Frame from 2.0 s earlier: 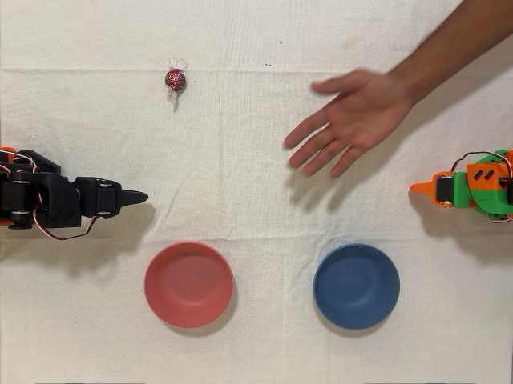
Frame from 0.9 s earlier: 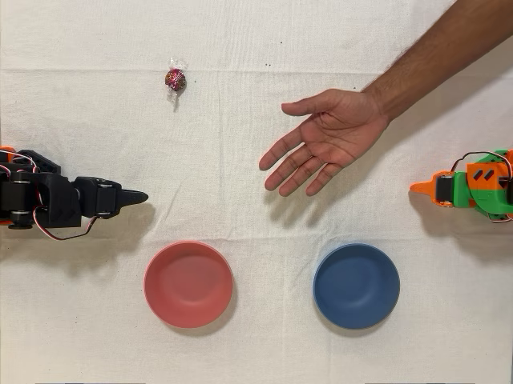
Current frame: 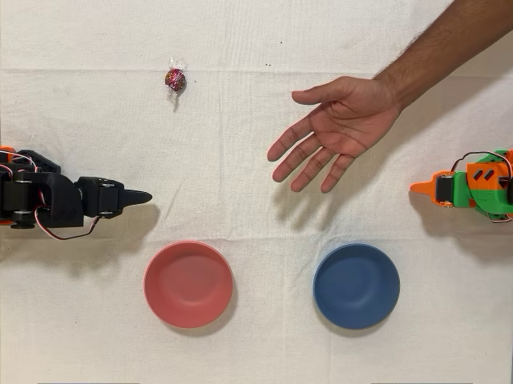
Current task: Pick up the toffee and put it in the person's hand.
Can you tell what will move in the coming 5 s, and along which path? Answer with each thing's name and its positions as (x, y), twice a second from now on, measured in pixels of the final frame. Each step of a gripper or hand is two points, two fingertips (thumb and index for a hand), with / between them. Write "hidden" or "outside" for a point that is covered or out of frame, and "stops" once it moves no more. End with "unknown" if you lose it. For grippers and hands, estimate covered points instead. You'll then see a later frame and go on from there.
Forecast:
person's hand: (293, 95)/(269, 158) (295, 103)/(270, 163) (297, 110)/(271, 168) (297, 114)/(272, 173) (297, 114)/(272, 175) (296, 111)/(270, 173) (296, 111)/(270, 171) (297, 111)/(270, 172) (297, 112)/(270, 172) stops
gripper: (147, 195)/(147, 195) (149, 196)/(149, 196) (159, 194)/(159, 194) (163, 158)/(163, 158) (164, 122)/(164, 122) (160, 100)/(164, 97) (169, 87)/(186, 74) (173, 86)/(194, 71) (168, 89)/(188, 73) (171, 85)/(190, 69) (175, 82)/(193, 66)

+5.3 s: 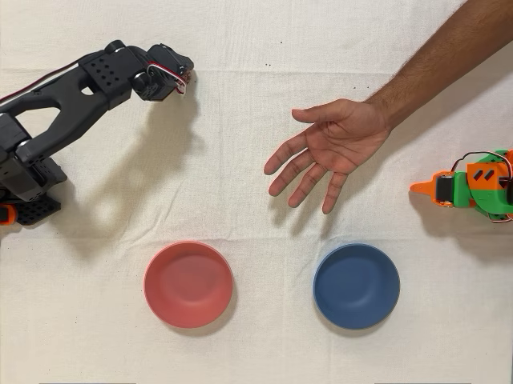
red wrapped toffee: (181, 77) (182, 76) (183, 75) (195, 76) (228, 89) (256, 115) (281, 138) (301, 157) (306, 159) (311, 161) (313, 162)
person's hand: (293, 114)/(266, 172) (291, 115)/(265, 175) (290, 116)/(263, 177) (287, 122)/(260, 183) (278, 118)/(254, 181) (280, 118)/(256, 182) (278, 115)/(255, 182) (278, 112)/(255, 180) (279, 109)/(257, 174) (280, 107)/(259, 169) (281, 106)/(261, 166)
gripper: (175, 84)/(190, 70) (177, 82)/(187, 72) (179, 79)/(189, 70) (193, 76)/(203, 66) (228, 88)/(237, 79) (258, 114)/(267, 107) (284, 131)/(292, 124) (307, 161)/(315, 155) (311, 167)/(319, 161) (308, 167)/(328, 156) (289, 187)/(305, 184)

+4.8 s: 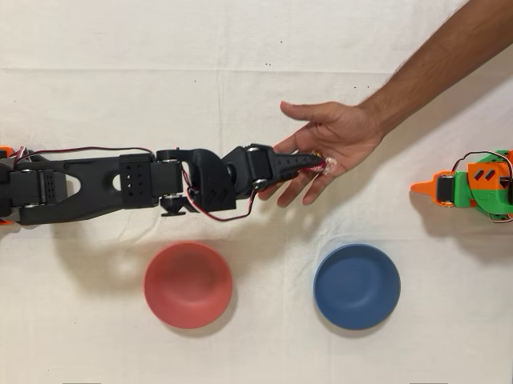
gripper: (302, 173)/(323, 164) (241, 200)/(242, 200) (169, 204)/(169, 204) (151, 205)/(151, 205) (146, 193)/(146, 193) (142, 192)/(142, 192) stops

